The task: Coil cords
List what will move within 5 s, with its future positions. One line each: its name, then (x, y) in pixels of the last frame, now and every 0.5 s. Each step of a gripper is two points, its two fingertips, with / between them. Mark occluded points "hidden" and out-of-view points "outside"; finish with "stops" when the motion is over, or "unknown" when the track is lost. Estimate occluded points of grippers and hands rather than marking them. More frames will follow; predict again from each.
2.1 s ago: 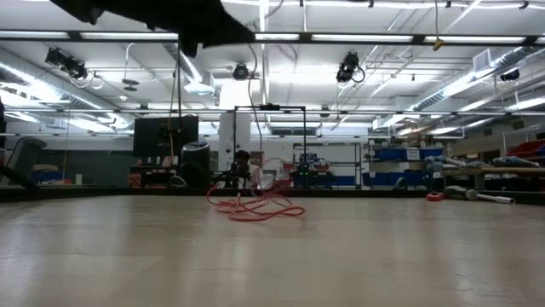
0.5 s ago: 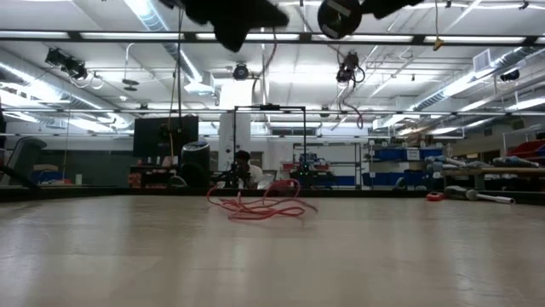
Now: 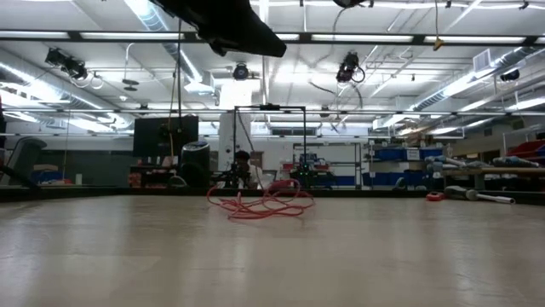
red cord: (268, 182) (283, 188) (272, 189) (269, 188) (271, 188) (271, 188) (271, 188) (271, 188) (275, 188) stops
black spool: (349, 1) hidden (314, 14) (306, 25) (305, 12) (307, 15) (307, 17) (308, 18) hidden hidden hidden
robot's left gripper: (283, 53)/(285, 51) (292, 22)/(302, 9) outside outside (278, 22)/(280, 8) (294, 31)/(299, 17) (295, 28)/(295, 27) (295, 28)/(295, 28) outside outside outside
robot's right gripper: outside outside outside (326, 32)/(326, 32) (324, 18)/(324, 18) (326, 22)/(326, 22) (326, 22)/(326, 23) (350, 29)/(351, 34) (339, 69)/(339, 75) (295, 47)/(294, 54) (290, 74)/(290, 78)

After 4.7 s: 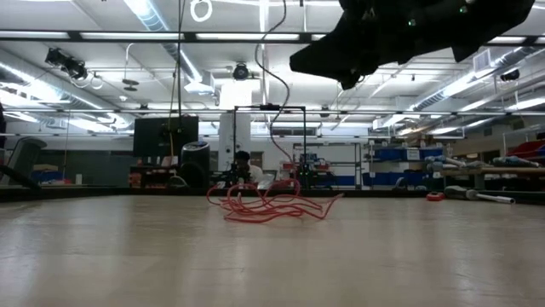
red cord: (275, 188) (276, 188) (276, 188) (277, 188) (277, 188) (278, 188) (283, 188) (292, 186) (298, 182) stops
black spool: hidden hidden hidden hidden hidden hidden hidden (270, 31) (259, 63) (266, 82) (291, 70)
robot's left gripper: outside outside outside outside outside outside outside (255, 37)/(255, 37) (245, 62)/(245, 62) (251, 83)/(251, 83) (278, 73)/(278, 73)
robot's right gripper: (292, 62)/(291, 67) (291, 79)/(290, 82) (293, 65)/(293, 67) (293, 77)/(293, 78) (290, 80)/(291, 81) (290, 81)/(290, 81) (324, 97)/(324, 97) (360, 50)/(360, 50) outside outside outside

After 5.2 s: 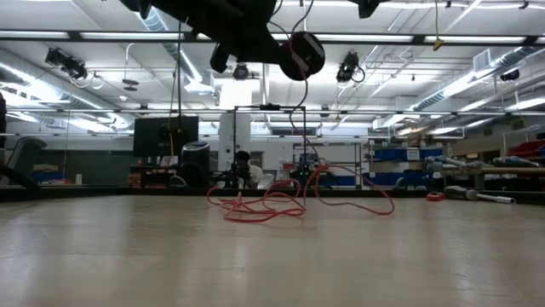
black spool: (302, 56) (295, 19) (301, 4) (293, 17) (283, 37) (280, 54) (292, 51) (304, 32) (311, 9) (309, 7) (303, 14)
robot's left gripper: (287, 61)/(287, 61) (282, 26)/(282, 25) (288, 5)/(288, 5) (284, 9)/(284, 9) (268, 46)/(268, 46) (267, 62)/(267, 62) (279, 54)/(279, 53) (294, 44)/(294, 44) (303, 14)/(303, 14) (291, 8)/(292, 8) (282, 33)/(283, 33)
robot's right gripper: outside (316, 28)/(316, 28) (339, 85)/(339, 85) (358, 65)/(358, 65) (370, 41)/(370, 41) outside outside outside (305, 38)/(305, 38) (343, 45)/(343, 45) outside

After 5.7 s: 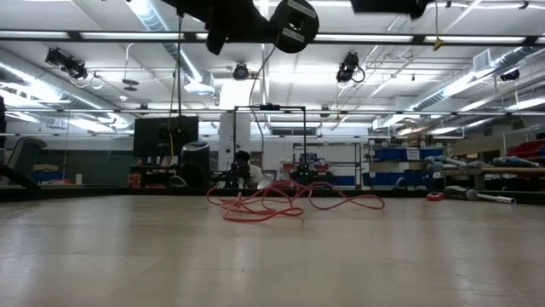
red cord: (283, 189) (284, 188) (286, 186) (287, 186) (287, 185) (288, 185) (290, 186) (295, 183) (302, 174) (303, 168) (301, 165)
black spool: (294, 25) (301, 3) hidden hidden hidden hidden hidden (295, 12) (284, 38) (284, 38) (284, 51)
robot's left gripper: (280, 39)/(280, 39) (290, 10)/(290, 10) outside outside outside outside outside (287, 11)/(287, 11) (268, 51)/(268, 51) (270, 50)/(270, 50) (269, 61)/(270, 61)
robot's right gripper: (352, 3)/(354, 8) (319, 88)/(322, 90) (290, 109)/(293, 112) (284, 93)/(285, 98) (282, 91)/(284, 96) (281, 82)/(282, 86) (290, 97)/(290, 97) (348, 85)/(348, 85) (368, 37)/(368, 37) outside outside

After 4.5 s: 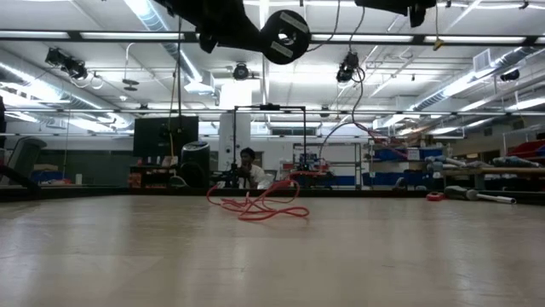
red cord: (303, 168) (301, 165) (297, 162) (290, 165) (290, 171) (290, 178) (293, 181) (296, 182) (298, 180) (301, 177) (303, 174)
black spool: (284, 38) (284, 51) (284, 69) (293, 60) (303, 38) (305, 13) (308, 7) (313, 5) (310, 15) (306, 29) (302, 44)
robot's left gripper: (270, 50)/(270, 50) (269, 61)/(270, 61) (269, 78)/(269, 78) (277, 72)/(277, 72) (290, 52)/(290, 52) (301, 23)/(301, 22) (299, 26)/(299, 26) (299, 16)/(299, 16) (299, 14)/(299, 14) (291, 46)/(291, 46) (287, 56)/(287, 56)
robot's right gripper: outside outside outside outside outside (284, 20)/(284, 20) outside (312, 10)/(312, 10) (323, 58)/(323, 58) (341, 35)/(342, 35) (331, 5)/(332, 4)

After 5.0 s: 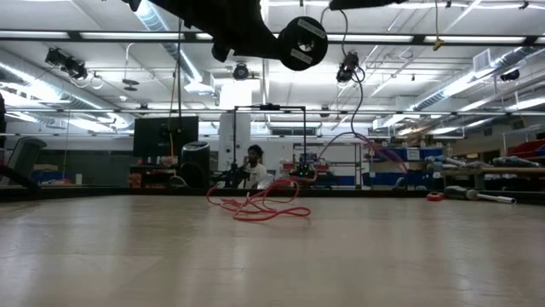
red cord: (303, 174) (295, 184) (294, 186) (294, 185) (294, 185) (294, 185) (295, 186) (298, 174) (306, 155) (302, 149) (300, 148)
black spool: (302, 44) (303, 41) (305, 34) (306, 24) (307, 19) (306, 21) (306, 21) (301, 31) (297, 37) (292, 42) (288, 46)
robot's left gripper: (287, 56)/(287, 56) (288, 54)/(288, 54) (289, 42)/(289, 42) (291, 31)/(291, 31) (292, 29)/(292, 29) (289, 33)/(289, 33) (290, 33)/(290, 33) (284, 43)/(284, 43) (280, 49)/(280, 49) (278, 51)/(278, 51) (268, 54)/(269, 54)
robot's right gripper: (331, 5)/(332, 4) outside (356, 77)/(355, 78) (345, 142)/(343, 144) (324, 140)/(323, 142) (322, 159)/(321, 159) (325, 156)/(325, 156) (352, 106)/(352, 106) (373, 29)/(373, 29) outside outside

